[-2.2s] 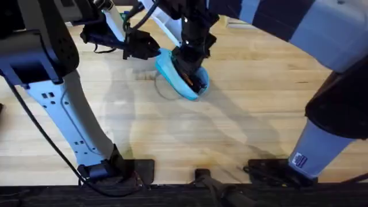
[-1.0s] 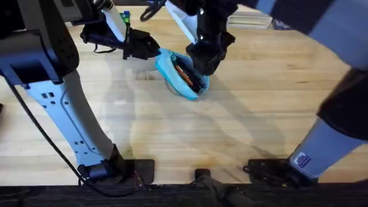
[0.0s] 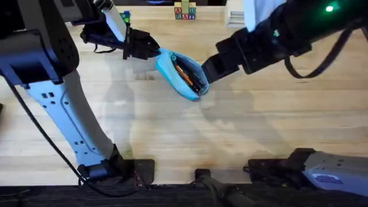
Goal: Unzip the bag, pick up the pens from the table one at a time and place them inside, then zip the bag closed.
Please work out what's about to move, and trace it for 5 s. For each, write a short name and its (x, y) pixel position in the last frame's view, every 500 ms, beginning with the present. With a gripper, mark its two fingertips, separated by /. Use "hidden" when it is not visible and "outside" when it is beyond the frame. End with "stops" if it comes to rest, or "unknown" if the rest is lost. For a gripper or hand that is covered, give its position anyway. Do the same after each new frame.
robot's right gripper: (216, 72)/(250, 57) (208, 59)/(246, 54) (182, 32)/(219, 49) (164, 44)/(194, 63) (154, 48)/(180, 66) (159, 47)/(181, 67) (158, 42)/(179, 62) (156, 38)/(177, 58) (160, 42)/(180, 62) (160, 40)/(180, 60) (157, 33)/(177, 55)

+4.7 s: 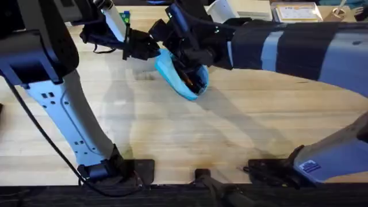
robot's right gripper: (160, 39)/(180, 59) (156, 26)/(176, 49) outside/(174, 16) outside/(180, 2) (152, 8)/(188, 11) (159, 25)/(192, 15) (163, 30)/(194, 13) (162, 39)/(189, 19) (160, 51)/(183, 33) (156, 54)/(179, 37) (156, 58)/(176, 42)

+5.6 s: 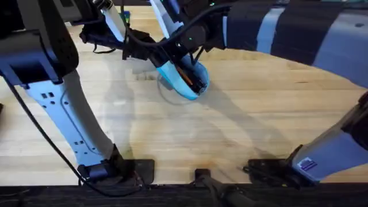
robot's right gripper: (160, 57)/(175, 46) (161, 56)/(173, 48) (165, 53)/(171, 49) (165, 48)/(166, 47) (166, 49)/(166, 49) (168, 49)/(168, 49) (173, 53)/(173, 53) (190, 59)/(190, 59) (200, 70)/(200, 69) (210, 80)/(210, 80) (213, 84)/(213, 84)

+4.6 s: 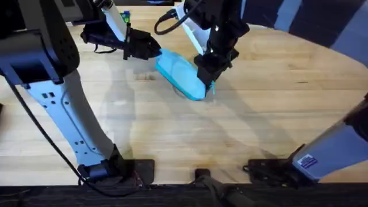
robot's right gripper: (211, 81)/(211, 81) (214, 87)/(214, 87) (219, 88)/(219, 88) (221, 84)/(221, 84) (222, 83)/(222, 83) (224, 90)/(224, 90) (226, 92)/(226, 92) (242, 93)/(242, 93) (236, 98)/(264, 95) (243, 93)/(272, 88) (244, 74)/(274, 61)

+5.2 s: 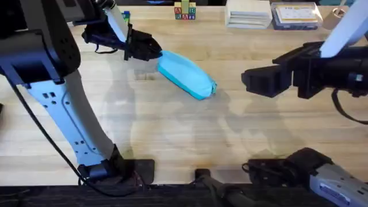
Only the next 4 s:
robot's left gripper: (162, 50)/(162, 51) (159, 39)/(160, 59) (160, 38)/(160, 59) (156, 31)/(155, 56) (153, 27)/(150, 57) (148, 27)/(147, 56) (136, 34)/(146, 48) (133, 37)/(148, 42) (126, 41)/(148, 45)

